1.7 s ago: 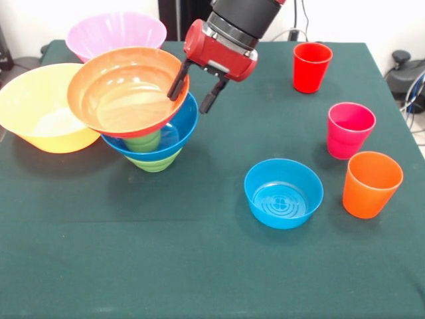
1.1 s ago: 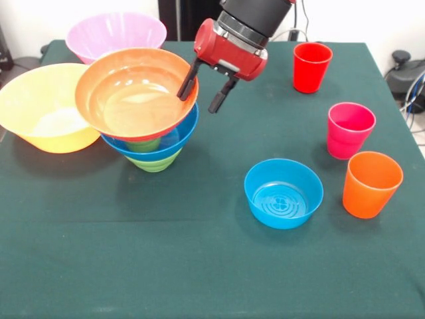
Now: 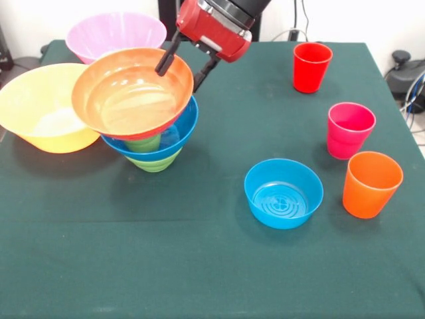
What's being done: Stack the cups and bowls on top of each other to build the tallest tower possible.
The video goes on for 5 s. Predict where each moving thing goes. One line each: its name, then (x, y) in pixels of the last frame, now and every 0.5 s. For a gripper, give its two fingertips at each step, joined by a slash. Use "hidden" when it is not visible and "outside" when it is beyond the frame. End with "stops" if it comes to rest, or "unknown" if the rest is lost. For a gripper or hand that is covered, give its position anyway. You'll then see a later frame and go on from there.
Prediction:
gripper: (190, 91)/(168, 79) (193, 82)/(171, 68) (192, 78)/(170, 65) (194, 78)/(172, 64) (207, 80)/(183, 67) (216, 79)/(192, 65) (218, 66)/(193, 51) (222, 59)/(197, 44) (236, 75)/(211, 62) (254, 80)/(229, 68) (265, 83)/(240, 72)

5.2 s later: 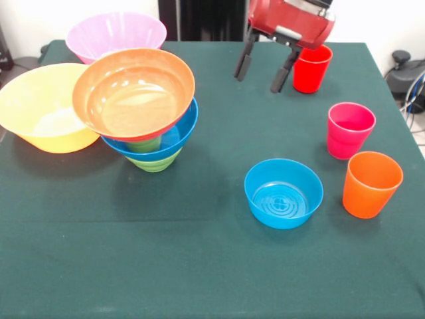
translucent light blue bowl: (284, 193) (284, 193) (284, 193) (284, 193) (284, 193) (284, 193) (284, 193) (284, 193) (282, 193) (272, 189) (257, 174)
gripper: (275, 90)/(248, 81) (287, 113)/(256, 108) (305, 120)/(274, 115) (323, 125)/(292, 121) (298, 141)/(270, 137) (275, 156)/(248, 151) (273, 179)/(247, 175) (273, 182)/(247, 179) (256, 185)/(230, 180) (249, 188)/(224, 184) (248, 191)/(223, 187)

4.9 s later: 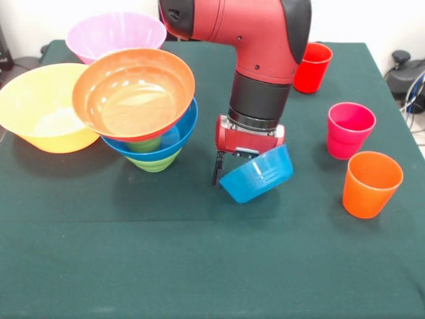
translucent light blue bowl: (257, 173) (257, 176) (256, 176) (263, 176) (271, 176) (283, 191) (291, 202) (292, 203) (292, 203) (292, 204) (300, 206)
gripper: (248, 190)/(224, 186) (247, 192)/(222, 188) (246, 192)/(222, 188) (256, 192)/(231, 188) (263, 191)/(239, 188) (265, 190)/(241, 187) (274, 184)/(248, 181) (271, 182)/(243, 178) (270, 192)/(244, 189) (277, 198)/(253, 196) (274, 204)/(261, 203)

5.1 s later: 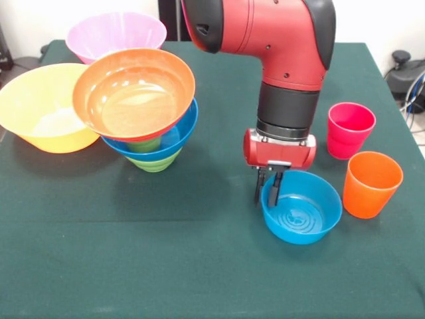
translucent light blue bowl: (301, 207) (308, 209) (302, 186) (271, 152) (252, 124) (261, 104) (264, 82) (242, 67) (218, 54) (191, 42) (171, 34)
gripper: (269, 204)/(267, 204) (273, 211)/(272, 211) (271, 196)/(271, 196) (240, 158)/(240, 158) (209, 130)/(209, 130) (219, 111)/(219, 111) (224, 91)/(224, 91) (204, 75)/(204, 75) (180, 65)/(180, 65) (154, 53)/(154, 53) (133, 44)/(133, 44)

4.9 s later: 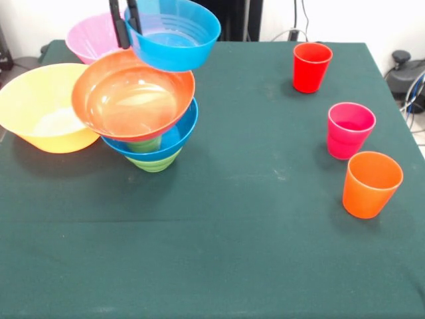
translucent light blue bowl: (173, 33) (164, 39) (163, 48) (160, 52) (145, 51) (147, 64) (152, 67) (153, 68) (153, 68) (143, 95) (142, 102)
gripper: (135, 45)/(135, 45) (127, 52)/(127, 52) (129, 60)/(129, 60) (127, 64)/(127, 64) (111, 64)/(111, 64) (118, 76)/(118, 76) (122, 79)/(122, 79) (123, 80)/(123, 80) (123, 80)/(123, 80) (137, 78)/(110, 83) (141, 78)/(114, 84)

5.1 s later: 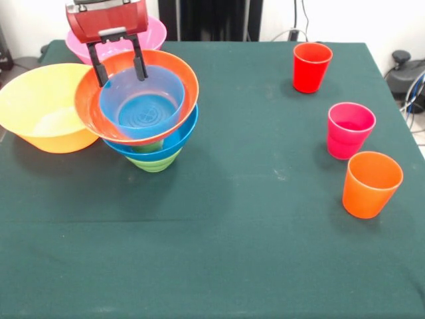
gripper: (141, 78)/(114, 84) (138, 76)/(110, 82) (124, 68)/(95, 72) (128, 62)/(97, 65) (165, 55)/(134, 59) (207, 48)/(176, 53) (248, 52)/(219, 57) (280, 89)/(253, 94) (297, 116)/(273, 122) (292, 130)/(267, 137) (265, 130)/(238, 138)

